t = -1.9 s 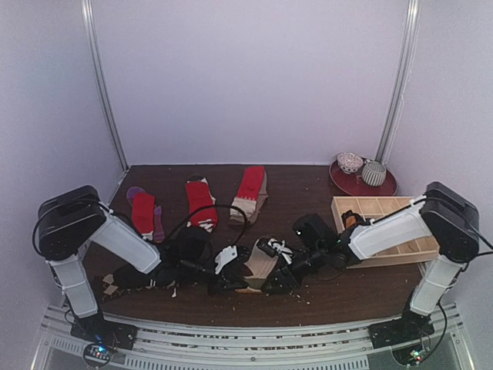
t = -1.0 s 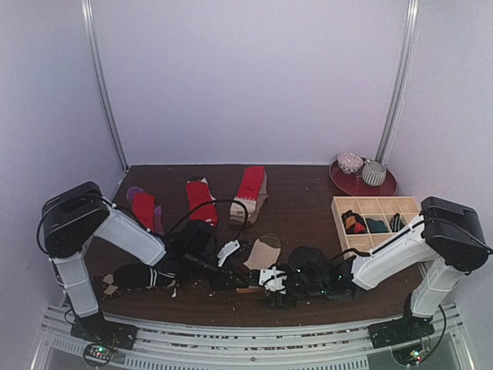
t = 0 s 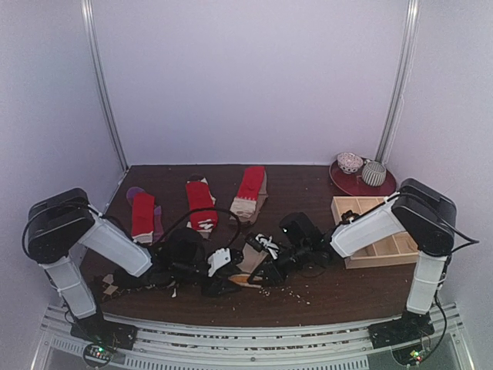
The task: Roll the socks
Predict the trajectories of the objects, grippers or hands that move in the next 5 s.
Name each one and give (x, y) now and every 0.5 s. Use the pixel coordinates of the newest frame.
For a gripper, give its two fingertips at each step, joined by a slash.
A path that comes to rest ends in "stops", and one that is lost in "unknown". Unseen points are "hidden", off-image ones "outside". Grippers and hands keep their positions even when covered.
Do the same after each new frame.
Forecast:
beige sock pair with olive toe: (252, 264) (258, 264) (267, 266) (268, 268) (270, 270) (270, 271) (272, 270) (273, 269) (274, 268) (274, 267) (270, 267)
robot's left gripper: (239, 274)/(241, 288) (245, 280)/(246, 281) (253, 285)/(253, 286) (253, 287)/(254, 288) (249, 257)/(252, 283) (257, 265)/(256, 288) (260, 280)/(260, 284) (259, 279)/(260, 281) (259, 280)/(260, 281) (260, 280)/(261, 281) (247, 268)/(248, 277)
robot's right gripper: (250, 283)/(253, 279) (257, 284)/(262, 277) (259, 302)/(264, 277) (262, 295)/(265, 280) (267, 292)/(271, 284) (268, 289)/(273, 284) (267, 288)/(271, 284) (275, 280)/(284, 269) (266, 298)/(277, 277) (269, 290)/(276, 278) (272, 288)/(278, 280)

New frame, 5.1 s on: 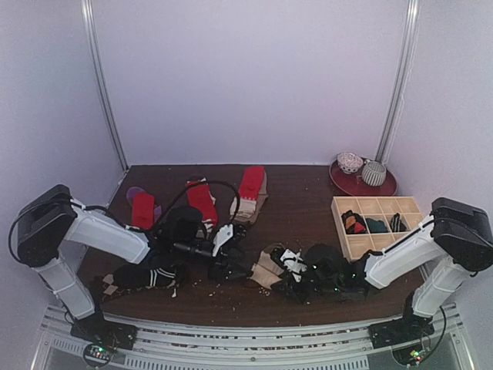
beige sock pair with olive toe: (270, 267) (258, 271) (257, 271) (256, 270) (257, 269) (257, 268) (257, 269) stops
robot's left gripper: (250, 257)/(251, 274) (256, 262)/(255, 291) (248, 267)/(248, 285) (242, 277)/(243, 287) (246, 280)/(246, 281) (244, 283)/(244, 284) (245, 284)/(245, 285) (245, 276)/(247, 282) (234, 243)/(240, 276) (235, 244)/(239, 273) (242, 267)/(243, 293)
robot's right gripper: (271, 288)/(277, 280) (261, 290)/(265, 282) (260, 290)/(264, 283) (259, 290)/(264, 283) (259, 289)/(266, 278) (267, 282)/(273, 260) (256, 287)/(260, 269) (256, 282)/(259, 274) stops

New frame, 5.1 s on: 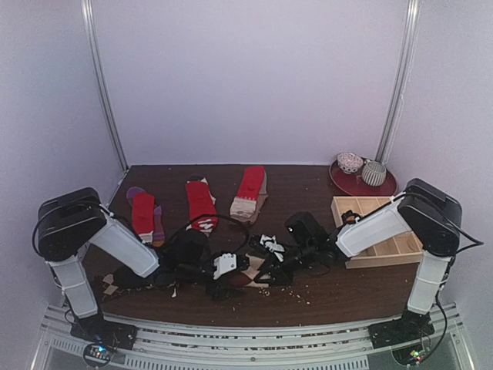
beige sock pair with olive toe: (253, 270) (258, 270) (264, 271) (264, 272) (263, 273) (262, 274) (258, 274) (257, 274) (257, 274) (258, 274) (261, 274)
robot's left gripper: (244, 267)/(245, 293) (247, 274)/(248, 282) (248, 280)/(250, 285) (250, 283)/(252, 286) (250, 284)/(252, 287) (246, 268)/(254, 288) (247, 269)/(247, 291) (252, 272)/(253, 295) (245, 271)/(247, 294) (254, 271)/(256, 293) (262, 278)/(263, 284)
robot's right gripper: (256, 282)/(258, 276) (257, 283)/(259, 277) (274, 278)/(280, 264) (268, 287)/(276, 268) (264, 286)/(270, 270) (266, 283)/(270, 277) (263, 283)/(265, 278) stops

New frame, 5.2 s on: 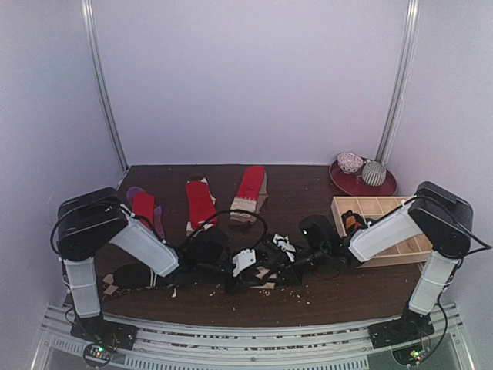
robot's left gripper: (262, 280)/(262, 283) (262, 283)/(263, 288) (266, 286)/(266, 290) (265, 289)/(265, 292) (265, 288)/(265, 292) (265, 288)/(265, 291) (263, 284)/(264, 289) (243, 260)/(251, 286) (240, 264)/(243, 292) (248, 261)/(250, 288) (258, 270)/(261, 291)
robot's right gripper: (264, 282)/(266, 277) (265, 283)/(268, 276) (278, 290)/(282, 269) (275, 292)/(279, 271) (270, 288)/(275, 269) (270, 289)/(274, 275) (271, 287)/(273, 280) stops

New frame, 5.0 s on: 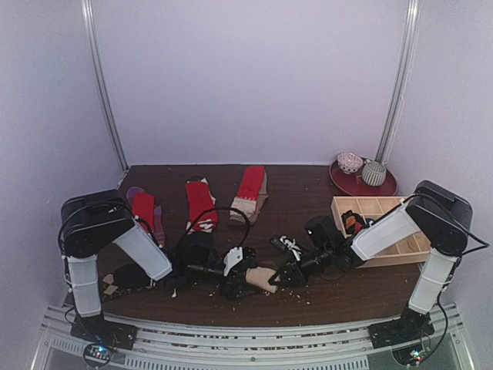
beige sock pair with olive toe: (262, 278) (267, 278) (273, 281) (276, 287) (276, 287) (276, 287) (274, 286) (269, 284) (263, 282) stops
robot's left gripper: (258, 270)/(260, 291) (263, 279)/(263, 281) (268, 284)/(269, 287) (270, 289)/(270, 292) (270, 289)/(271, 292) (270, 289)/(271, 292) (270, 287)/(271, 291) (258, 274)/(260, 301) (232, 238)/(238, 269) (250, 261)/(246, 283) (256, 268)/(255, 286)
robot's right gripper: (271, 283)/(273, 280) (273, 283)/(275, 281) (279, 267)/(285, 259) (279, 286)/(288, 267) (278, 291)/(290, 272) (280, 295)/(290, 280) (281, 291)/(285, 286) (272, 289)/(275, 286) stops

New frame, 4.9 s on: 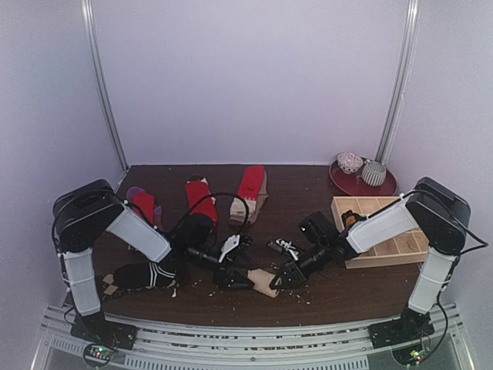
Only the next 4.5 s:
robot's left gripper: (255, 266)/(253, 285) (260, 274)/(259, 282) (259, 281)/(259, 283) (257, 283)/(257, 285) (257, 283)/(258, 285) (256, 277)/(258, 290) (252, 259)/(254, 288) (257, 275)/(256, 288) (258, 280)/(257, 282) (256, 282)/(256, 284)
robot's right gripper: (273, 288)/(274, 286) (273, 288)/(275, 286) (275, 286)/(279, 283) (275, 268)/(285, 251) (270, 286)/(280, 268) (266, 288)/(270, 282) (265, 286)/(269, 282) (266, 288)/(269, 285) (267, 288)/(270, 284) (272, 269)/(282, 258)

